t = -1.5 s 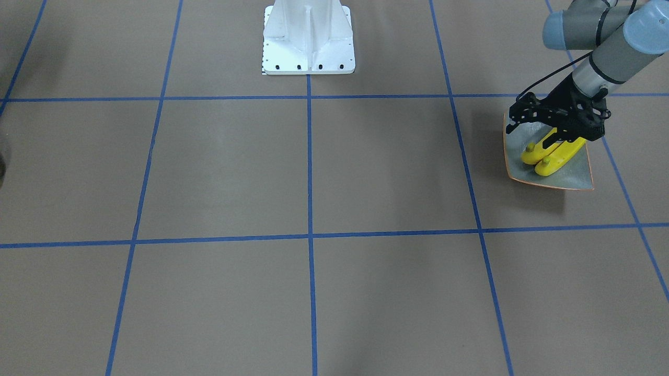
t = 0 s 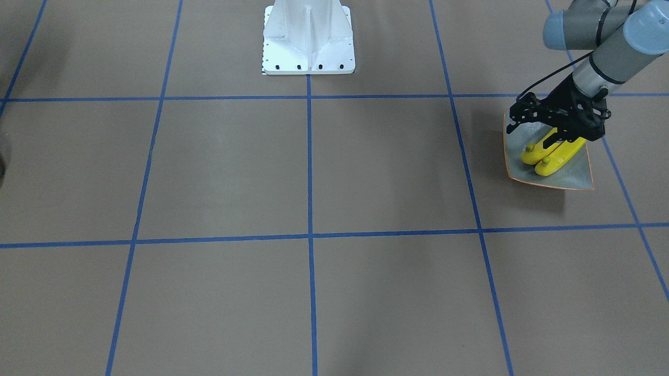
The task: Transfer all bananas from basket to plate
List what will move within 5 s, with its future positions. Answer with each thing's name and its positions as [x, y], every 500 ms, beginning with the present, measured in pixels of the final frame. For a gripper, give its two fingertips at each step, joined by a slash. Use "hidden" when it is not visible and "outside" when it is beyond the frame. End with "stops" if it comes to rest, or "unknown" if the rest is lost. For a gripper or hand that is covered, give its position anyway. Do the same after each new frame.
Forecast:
yellow banana: hidden hidden hidden [6, 198] [99, 187] [227, 172] [258, 159] [283, 150] [291, 146] [295, 141] [296, 138]
robot's left gripper: [541, 147]/[508, 133] [541, 147]/[507, 133] [538, 148]/[504, 133] [511, 158]/[478, 144] [435, 163]/[401, 151] [383, 155]/[346, 142] [352, 152]/[313, 138] [326, 152]/[287, 138] [316, 149]/[278, 135] [308, 145]/[273, 132] [294, 141]/[277, 135]
robot's right gripper: outside outside outside outside [117, 163]/[100, 169] [232, 146]/[216, 152] [272, 130]/[257, 137] [286, 121]/[271, 128] [295, 114]/[280, 122] stops

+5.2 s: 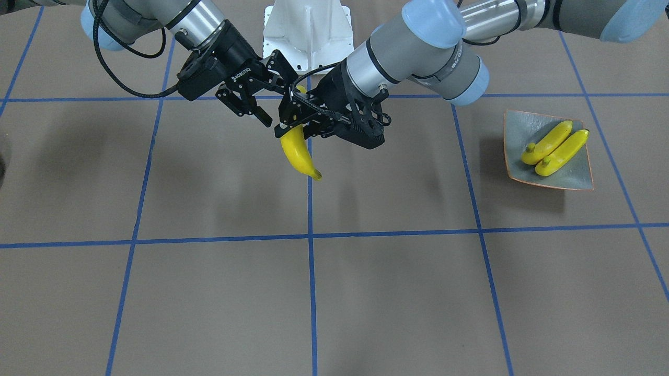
yellow banana: [297, 137] [341, 145] [396, 150] [463, 144] [498, 125] [515, 117] [528, 111] [532, 114] [535, 118] [535, 124] [535, 130]
robot's left gripper: [294, 141]/[277, 135] [316, 148]/[300, 143] [394, 155]/[380, 148] [463, 146]/[449, 136] [499, 125]/[483, 115] [523, 117]/[507, 110] [532, 116]/[517, 108] [536, 123]/[522, 115] [537, 127]/[523, 119] [537, 130]/[523, 122] [535, 138]/[522, 130]
robot's right gripper: [298, 110]/[272, 124] [287, 111]/[253, 127] [238, 134]/[205, 145] [195, 152]/[164, 158] [168, 163]/[137, 165] [162, 166]/[132, 166] [161, 168]/[131, 168] [162, 170]/[132, 170] stops

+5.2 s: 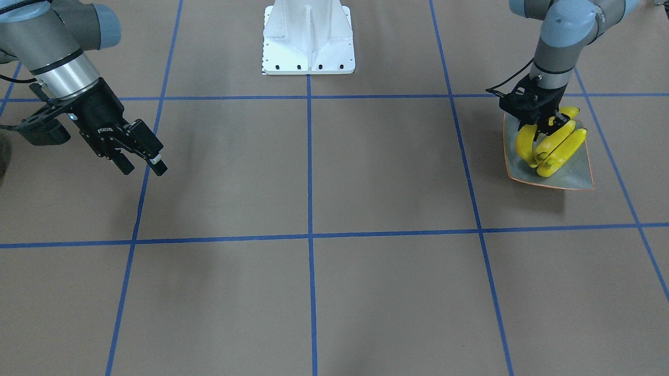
robot's left gripper: [535, 139]/[522, 131] [537, 141]/[520, 131] [534, 140]/[505, 121] [517, 134]/[484, 117] [502, 135]/[466, 121] [496, 138]/[460, 124] stops
robot's right gripper: [162, 173]/[132, 172] [162, 172]/[132, 172] [158, 173]/[128, 172] [108, 177]/[77, 175] [19, 164]/outside outside outside outside outside outside outside

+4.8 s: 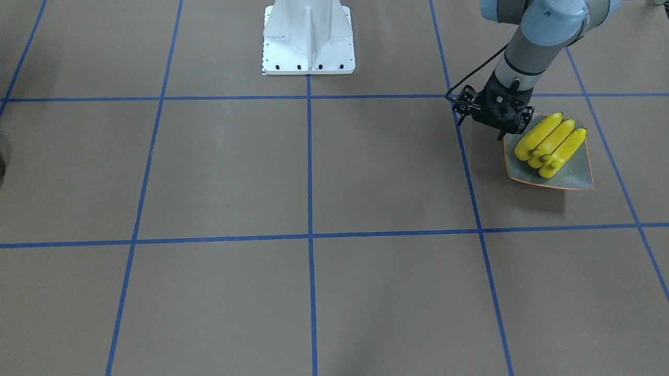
robot's left gripper: [497, 138]/[460, 125] [497, 138]/[461, 125] [498, 138]/[461, 125] [498, 139]/[461, 125] [498, 138]/[461, 125] [498, 138]/[461, 125] [493, 139]/[457, 125] [467, 147]/[431, 132] [431, 159]/[395, 139] [390, 166]/[356, 144] [363, 161]/[329, 137]
robot's right gripper: outside outside outside outside outside outside outside outside outside [136, 208]/[122, 212] [230, 188]/[215, 191]

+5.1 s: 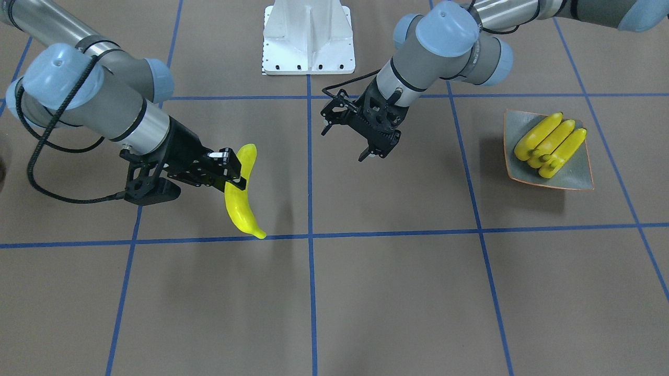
greenish-yellow banana: [240, 194] [272, 183] [302, 173] [307, 165] [311, 158] [313, 155] [326, 156] [378, 153] [446, 131] [506, 133] [558, 134]
robot's left gripper: [359, 159]/[326, 135] [339, 145]/[306, 120] [332, 141]/[299, 115] [329, 140]/[297, 115] [328, 139]/[297, 116] [317, 134]/[303, 124] [323, 134]/[310, 124] [378, 132]/[364, 124] [450, 112]/[434, 107] [512, 104]/[495, 103] [556, 99]/[539, 100]
robot's right gripper: [241, 185]/[226, 188] [281, 174]/[266, 177] [304, 163]/[290, 166] [311, 156]/[297, 159] [312, 147]/[298, 151] [312, 142]/[298, 147] [302, 134]/[273, 146] [261, 146]/[233, 157] [244, 155]/[217, 164] [237, 161]/[210, 168] [234, 166]/[207, 173]

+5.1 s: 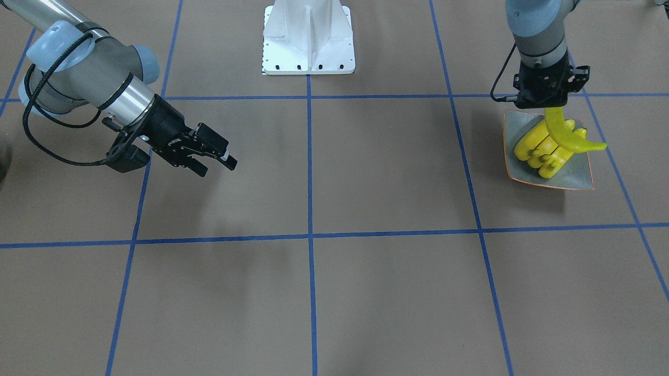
greenish-yellow banana: [567, 134] [570, 140] [574, 145] [572, 147] stops
robot's left gripper: [562, 99]/[545, 100] [573, 108]/[556, 109] [568, 111]/[552, 112] [565, 113]/[549, 115] [567, 114]/[542, 116] [562, 115]/[533, 117] [541, 113]/[507, 113] [567, 113]/[522, 109] [613, 132]/[568, 127] [655, 161]/[611, 158] outside/[633, 163]
robot's right gripper: [233, 166]/[206, 173] [233, 167]/[206, 173] [233, 166]/[206, 173] [233, 166]/[207, 172] [233, 166]/[207, 172] [234, 165]/[207, 172] [213, 166]/[187, 172] [132, 181]/[105, 185] [26, 194]/outside outside outside

